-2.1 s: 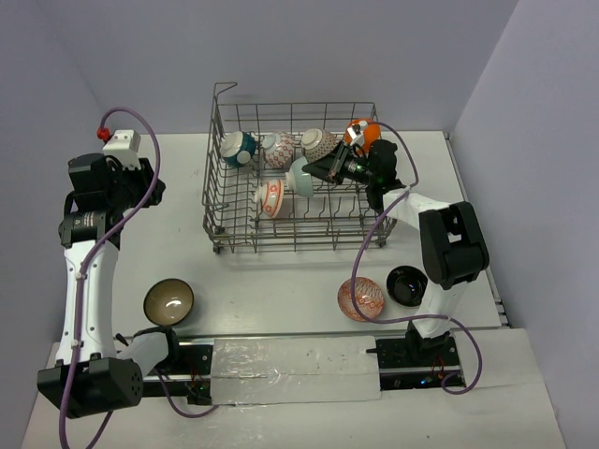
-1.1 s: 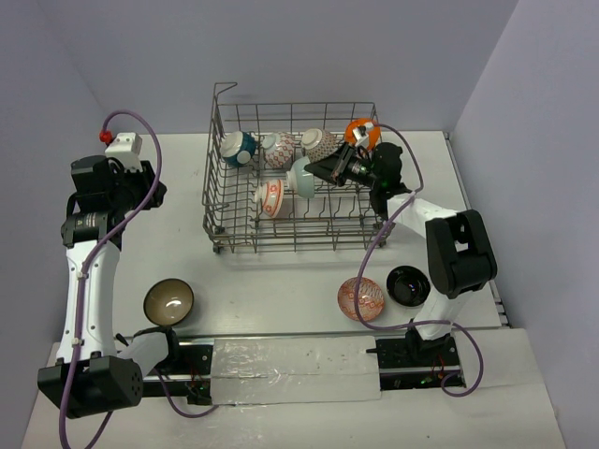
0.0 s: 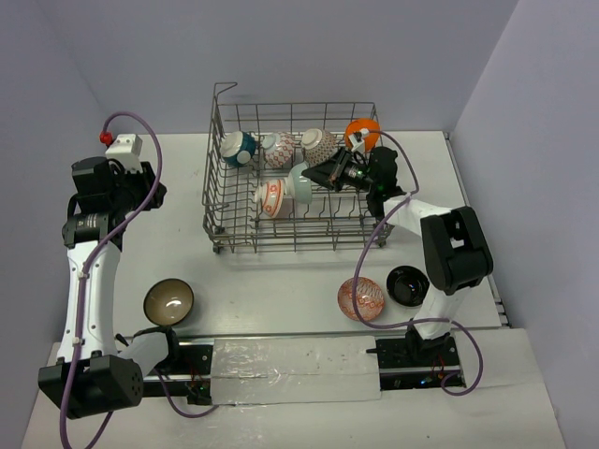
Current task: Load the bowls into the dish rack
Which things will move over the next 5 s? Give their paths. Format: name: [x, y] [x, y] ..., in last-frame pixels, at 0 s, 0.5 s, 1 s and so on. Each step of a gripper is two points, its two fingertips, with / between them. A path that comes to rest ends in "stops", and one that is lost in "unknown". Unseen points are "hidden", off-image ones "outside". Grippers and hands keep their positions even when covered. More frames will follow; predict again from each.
pale green bowl: [299, 183] [299, 183] [299, 184] [303, 187] [306, 190] [305, 194] stops
robot's left gripper: [155, 189]/[166, 189] [155, 191]/[166, 190] [156, 192]/[167, 192] [156, 193]/[167, 192] [156, 195]/[167, 195] [154, 199]/[167, 199] [145, 198]/[163, 198] [134, 202]/[155, 200] [135, 209]/[155, 208] [140, 242]/[160, 249] [154, 270]/[171, 282]
robot's right gripper: [302, 172]/[302, 172] [303, 173]/[303, 173] [304, 173]/[304, 174] [309, 177]/[310, 179] [312, 180]/[314, 184] [314, 185]/[318, 190] [320, 175]/[325, 180] [329, 147]/[334, 145] [346, 223]/[353, 211] [347, 237]/[354, 225] [350, 235]/[358, 223]

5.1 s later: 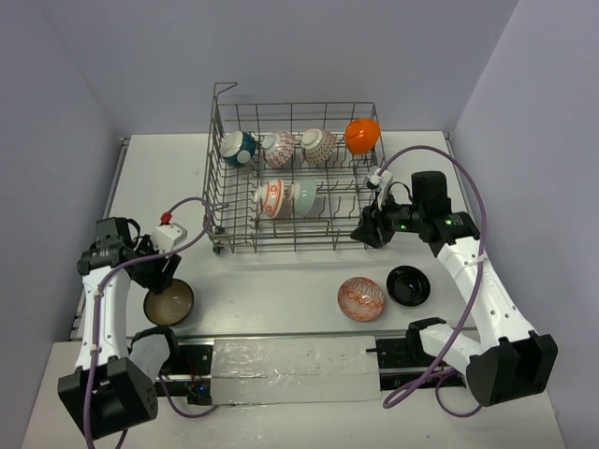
dark blue bowl with brown interior: [168, 302] [168, 302] [177, 298] [178, 297] [173, 273] [171, 260] [166, 241] [159, 217] [192, 201] [233, 186] [265, 175]
robot's left gripper: [156, 273]/[172, 284] [161, 281]/[174, 292] [167, 284]/[170, 286] [168, 283]/[170, 284] [158, 262]/[160, 263] [153, 252]/[154, 252] [146, 236]/[148, 236] [137, 209]/[139, 210] [160, 185]/[162, 185] [216, 165]/[218, 166] [254, 160]/[255, 161]
robot's right gripper: [350, 235]/[358, 223] [351, 234]/[359, 223] [350, 236]/[359, 224] [349, 236]/[358, 225] [349, 237]/[357, 226] [344, 240]/[351, 228] [334, 245]/[340, 231] [327, 224]/[332, 205] [309, 223]/[313, 202] [291, 217]/[295, 194] [280, 217]/[282, 195]

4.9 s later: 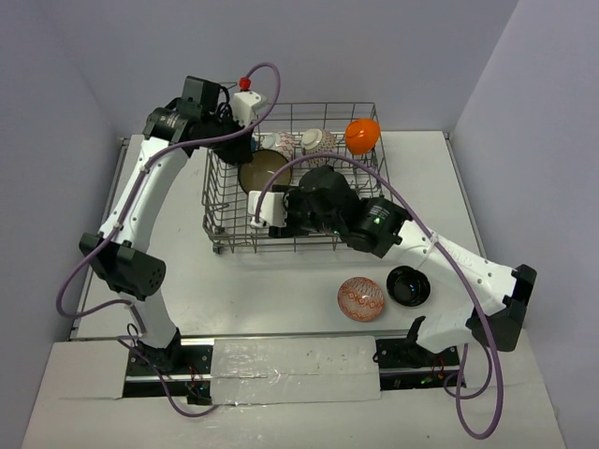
dark blue bowl with brown interior: [265, 174] [267, 180] [270, 187] [272, 188] [273, 189] [276, 188] [278, 186] [279, 183] [278, 180] [279, 181] [278, 172]
robot's left gripper: [251, 159]/[252, 160] [260, 165]/[262, 167] [259, 169]/[261, 171] [260, 171]/[262, 172] [264, 172]/[265, 174] [267, 168]/[268, 170] [269, 170]/[271, 172] [266, 171]/[272, 175] [262, 152]/[270, 158] [250, 153]/[259, 159] [217, 137]/[228, 142]
robot's right gripper: [280, 217]/[282, 195] [276, 221]/[277, 199] [271, 216]/[271, 209] [270, 216]/[270, 212] [273, 215]/[273, 212] [275, 210]/[276, 207] [277, 211]/[277, 208] [279, 209]/[279, 206] [276, 201]/[276, 198] [277, 206]/[277, 204] [275, 201]/[275, 199]

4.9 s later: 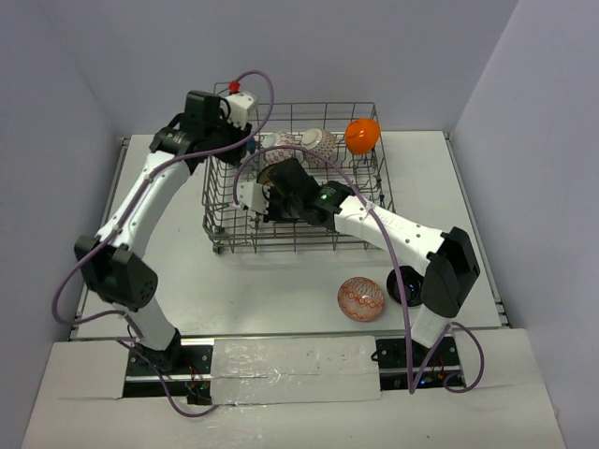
dark blue bowl with brown interior: [279, 181] [275, 145] [263, 149] [257, 148] [251, 155] [243, 161] [238, 176] [238, 176] [238, 176] [242, 173] [244, 171]
robot's left gripper: [236, 148]/[246, 154] [139, 142]/[154, 144] [109, 167]/[125, 167] [118, 183]/[133, 183] [125, 187]/[138, 187] [126, 191]/[139, 190] [125, 194]/[138, 193] [128, 198]/[141, 198] stops
robot's right gripper: [276, 207]/[276, 205] [265, 160]/[267, 157] [256, 147]/[257, 146] [256, 126]/[256, 127] [251, 146]/[252, 147] [240, 150]/[240, 151] [235, 162]/[235, 164] [235, 163]/[236, 164] [237, 164]/[237, 165] [246, 159]/[247, 160] [247, 159]/[247, 160]

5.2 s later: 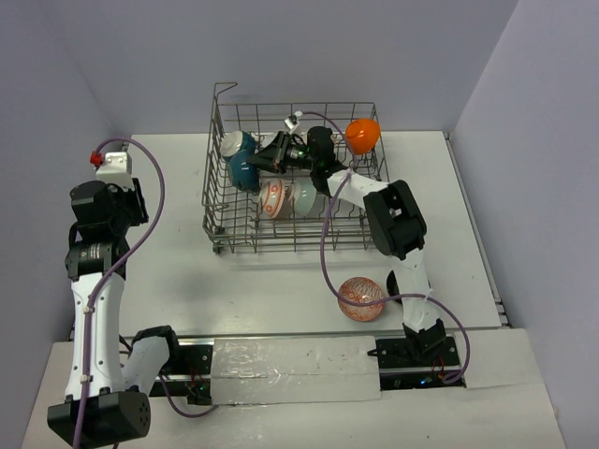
dark blue bowl with brown interior: [244, 171] [247, 171] [243, 174] [238, 178] [232, 181] [237, 181] [242, 176] [242, 176] [240, 178] stops
robot's right gripper: [248, 161]/[248, 162] [254, 162]/[254, 163] [253, 161]/[254, 162] [246, 161]/[246, 162] [234, 169]/[234, 171] [244, 170]/[245, 171] [248, 170]/[249, 172] [255, 168]/[258, 170] [258, 162]/[264, 166] [258, 154]/[264, 156] [279, 122]/[287, 115]

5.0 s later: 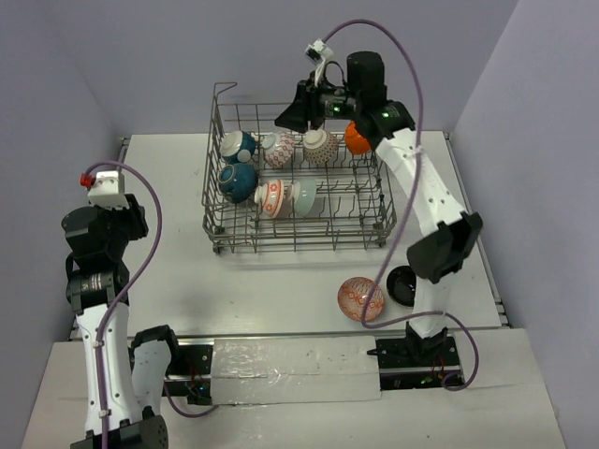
shallow red patterned bowl: [360, 299] [360, 299] [360, 299] [360, 299] [360, 299] [360, 299] [360, 299] [360, 299] [360, 299] [359, 299] [349, 291]
robot's left gripper: [129, 209]/[144, 208] [136, 210]/[153, 209] [130, 214]/[154, 212] [123, 221]/[149, 218] [124, 223]/[149, 220] [126, 224]/[150, 221] [131, 226]/[153, 224] stops
robot's right gripper: [275, 122]/[283, 115] [338, 169]/[351, 155] [367, 270]/[371, 254] [370, 316]/[369, 299] [362, 328]/[360, 312] [359, 328]/[357, 313] [356, 328]/[354, 314] [351, 324]/[350, 312] [350, 322]/[348, 309] [347, 318]/[346, 306] [347, 313]/[347, 311]

